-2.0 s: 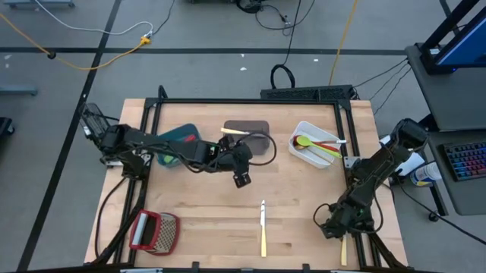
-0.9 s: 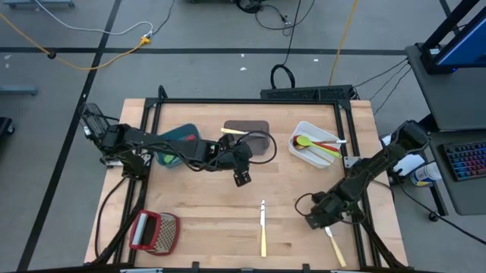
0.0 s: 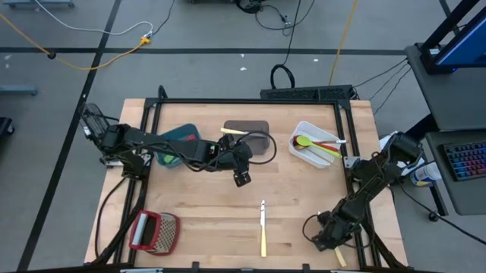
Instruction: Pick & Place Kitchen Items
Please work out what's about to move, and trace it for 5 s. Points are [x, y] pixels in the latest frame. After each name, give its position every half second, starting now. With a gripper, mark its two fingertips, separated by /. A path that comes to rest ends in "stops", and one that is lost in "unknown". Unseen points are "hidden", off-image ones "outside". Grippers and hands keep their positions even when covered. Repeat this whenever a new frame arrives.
cream-handled table knife 1: [333, 240] [332, 240] [298, 209] [282, 182] [266, 152] [257, 144] [250, 140] stops
robot's left gripper: [247, 154]/[250, 161] [247, 154]/[250, 161] [244, 154]/[247, 161] [230, 143]/[233, 151] [220, 142]/[224, 149] stops
robot's right gripper: [334, 247]/[341, 244] [333, 243]/[334, 242] [304, 220]/[304, 218] [288, 192]/[289, 190] [271, 156]/[271, 154] [266, 137]/[266, 135] [262, 131]/[261, 129] [255, 133]/[255, 131] [256, 133]/[256, 129] [256, 142]/[255, 134] [263, 149]/[263, 140]

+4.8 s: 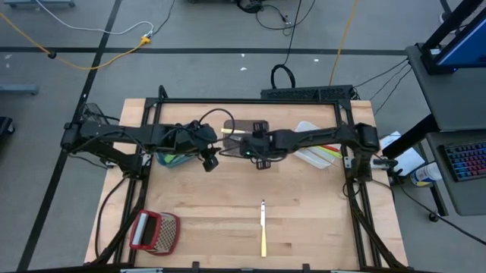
cream-handled table knife 2: [263, 229] [263, 229] [263, 229] [263, 229] [263, 229] [263, 228] [265, 223] [263, 218] [264, 214] [263, 207] [257, 197]
robot's left gripper: [217, 141]/[221, 148] [223, 154]/[226, 161] [230, 170]/[232, 178] [231, 172]/[233, 179] [231, 170]/[233, 178] [231, 170]/[233, 178] [231, 166]/[234, 173] [231, 166]/[234, 173] [231, 166]/[233, 173] [231, 166]/[235, 173] [236, 172]/[238, 180]
robot's right gripper: [255, 146]/[255, 137] [275, 159]/[276, 150] [277, 199]/[275, 189] [270, 240]/[263, 232] [266, 240]/[258, 233] [267, 236]/[260, 232] [261, 227]/[259, 225] [260, 223]/[256, 218] [262, 219]/[261, 218] [255, 206]/[254, 204] [252, 187]/[251, 185]

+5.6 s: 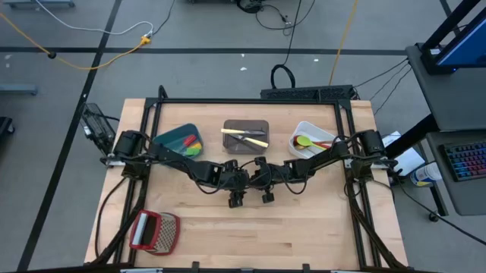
cream-handled table knife 2: [250, 184] [249, 184] [248, 184] [248, 184] [248, 183] [247, 181] [247, 174] [245, 158] [240, 146] [239, 143] [241, 141]
robot's left gripper: [244, 179]/[245, 192] [244, 174]/[246, 187] [243, 181]/[244, 187] [243, 180]/[244, 185] [243, 181]/[244, 184] [242, 181]/[243, 184] [239, 180]/[240, 183] [235, 160]/[236, 162] [227, 148]/[228, 150] [230, 137]/[230, 141] [229, 131]/[230, 135]
robot's right gripper: [249, 183]/[249, 180] [247, 183]/[247, 180] [246, 182]/[245, 180] [245, 182]/[245, 180] [246, 183]/[245, 179] [251, 183]/[250, 176] [261, 187]/[261, 179] [264, 191]/[264, 183] stops

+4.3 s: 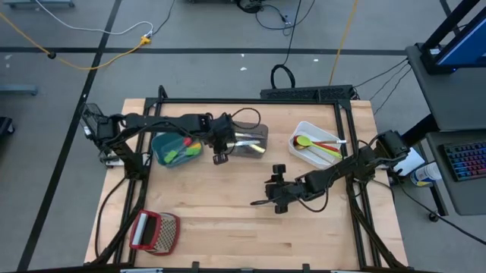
robot's left gripper: [226, 146]/[226, 149] [230, 134]/[231, 138] [228, 131]/[230, 135] [229, 135]/[229, 136] [225, 137]/[226, 138] [226, 140]/[227, 141] [220, 135]/[221, 137] [208, 135]/[208, 137] [195, 138]/[195, 140] [186, 140]/[186, 141] [180, 140]/[181, 142]
robot's right gripper: [265, 191]/[265, 183] [265, 190]/[265, 183] [265, 191]/[265, 183] [265, 185]/[265, 184] [267, 182]/[267, 182] [266, 182]/[266, 182] [274, 174]/[274, 173] [289, 175]/[289, 175] [294, 164]/[294, 164] [299, 162]/[299, 162] [307, 160]/[307, 160]

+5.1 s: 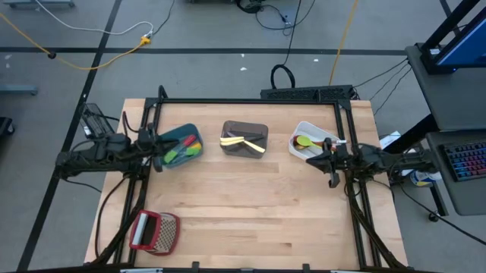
robot's left gripper: [180, 140]/[180, 142] [181, 142]/[181, 143] [188, 150]/[188, 151] [191, 153]/[191, 154] stops

